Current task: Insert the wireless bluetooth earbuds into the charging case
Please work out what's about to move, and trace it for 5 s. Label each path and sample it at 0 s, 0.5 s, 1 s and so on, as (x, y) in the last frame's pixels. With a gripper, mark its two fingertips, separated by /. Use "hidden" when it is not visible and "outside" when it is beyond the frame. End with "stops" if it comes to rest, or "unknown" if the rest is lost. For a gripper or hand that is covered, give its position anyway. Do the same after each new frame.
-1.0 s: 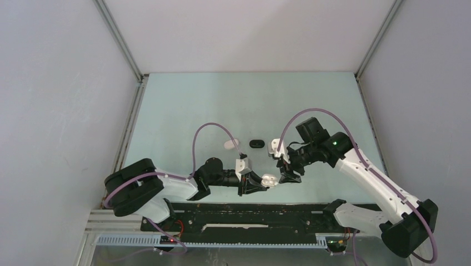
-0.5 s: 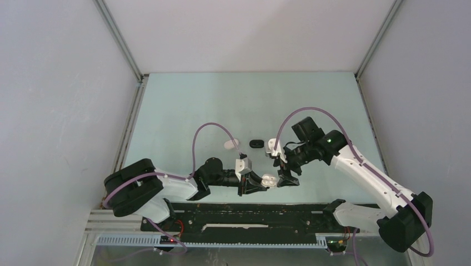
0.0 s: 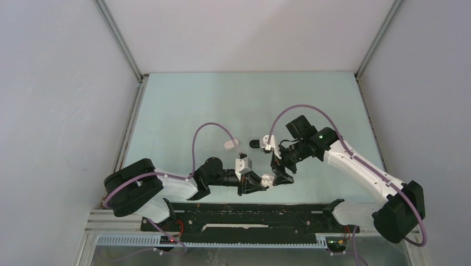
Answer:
white earbud charging case: (267, 181) (269, 182) (267, 181) (266, 180) (266, 178) (265, 175) (268, 166) (270, 157) (266, 158) stops
robot's left gripper: (267, 185)/(267, 188) (267, 186)/(267, 189) (267, 186)/(267, 189) (267, 185)/(267, 187) (266, 180)/(266, 182) (265, 178)/(266, 180) (266, 158)/(267, 159) (269, 161)/(271, 161) (260, 162)/(267, 162) (245, 160)/(253, 162) (213, 135)/(234, 139)
robot's right gripper: (273, 184)/(271, 167) (269, 177)/(267, 161) (272, 185)/(268, 168) (270, 189)/(266, 173) (271, 189)/(267, 174) (273, 182)/(272, 165) (298, 138)/(315, 127) (299, 142)/(316, 131) stops

